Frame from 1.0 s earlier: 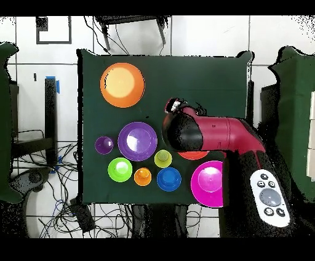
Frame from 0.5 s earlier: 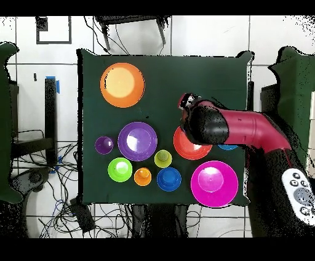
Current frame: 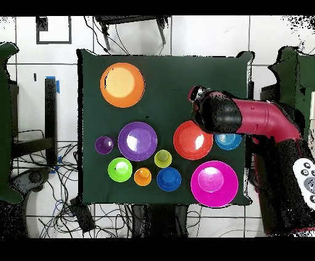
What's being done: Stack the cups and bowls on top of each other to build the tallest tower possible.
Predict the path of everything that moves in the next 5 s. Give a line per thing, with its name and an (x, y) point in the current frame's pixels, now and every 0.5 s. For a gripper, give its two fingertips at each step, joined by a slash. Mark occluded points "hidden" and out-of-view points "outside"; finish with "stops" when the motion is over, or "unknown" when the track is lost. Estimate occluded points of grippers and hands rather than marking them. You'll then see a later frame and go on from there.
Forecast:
light blue cup: (228, 137) (228, 137) (228, 137) (228, 137) (228, 137) (228, 137) (228, 137) (229, 135) (229, 132) (232, 141) (237, 145)
gripper: (200, 88)/(210, 92) (202, 79)/(212, 84) (207, 80)/(217, 84) (213, 92)/(222, 96) (224, 106)/(233, 110) (233, 116)/(241, 121) (228, 122)/(235, 128) (222, 126)/(229, 131) (221, 130)/(228, 136) (221, 131)/(227, 137) (224, 129)/(231, 135)

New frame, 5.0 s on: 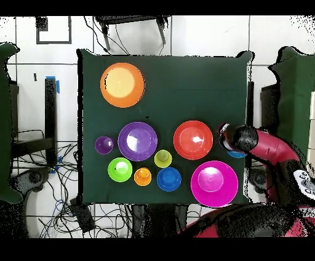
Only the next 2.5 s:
light blue cup: (237, 145) (237, 145) (238, 142) (237, 140) hidden (247, 130)
gripper: (225, 129)/(232, 135) (225, 129)/(232, 134) (224, 128)/(231, 134) (229, 131)/(229, 131) (232, 128)/(232, 128) (236, 118)/(236, 118)

